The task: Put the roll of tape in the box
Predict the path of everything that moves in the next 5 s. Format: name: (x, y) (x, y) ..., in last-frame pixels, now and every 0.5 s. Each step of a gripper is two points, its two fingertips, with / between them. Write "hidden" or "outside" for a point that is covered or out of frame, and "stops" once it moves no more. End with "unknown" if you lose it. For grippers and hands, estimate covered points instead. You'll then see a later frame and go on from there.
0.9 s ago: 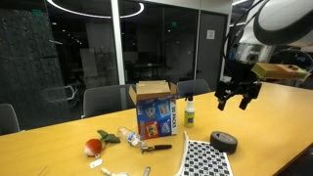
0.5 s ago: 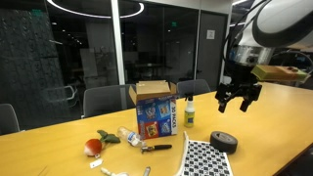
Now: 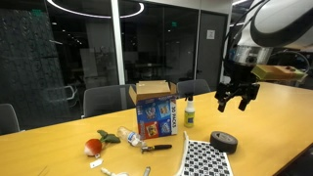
black roll of tape: (224, 142) (224, 142) (224, 142) (224, 142) (224, 142) (224, 142) (224, 142) (224, 141) (227, 140) (229, 138) (228, 119)
gripper: (240, 109)/(221, 111) (232, 112)/(220, 115) (228, 127)/(222, 131) (224, 135)/(221, 141) (222, 135)/(222, 141) (225, 139)/(226, 145) (227, 141)/(228, 148) (226, 144)/(228, 150) (226, 147)/(226, 149) (227, 144)/(227, 146) (228, 124)/(227, 126)

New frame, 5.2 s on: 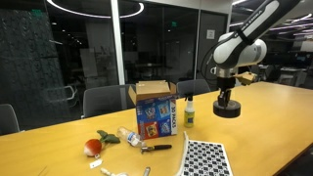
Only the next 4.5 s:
black roll of tape: (227, 109) (208, 79) (186, 65) (172, 66) hidden hidden hidden hidden hidden hidden
gripper: (225, 111)/(223, 113) (206, 78)/(205, 81) (185, 64)/(183, 66) (163, 71)/(160, 73) (153, 83)/(150, 85) (152, 89)/(148, 91) (154, 85)/(146, 89) (170, 82)/(163, 86) (203, 66)/(194, 70) (247, 70)/(231, 75)

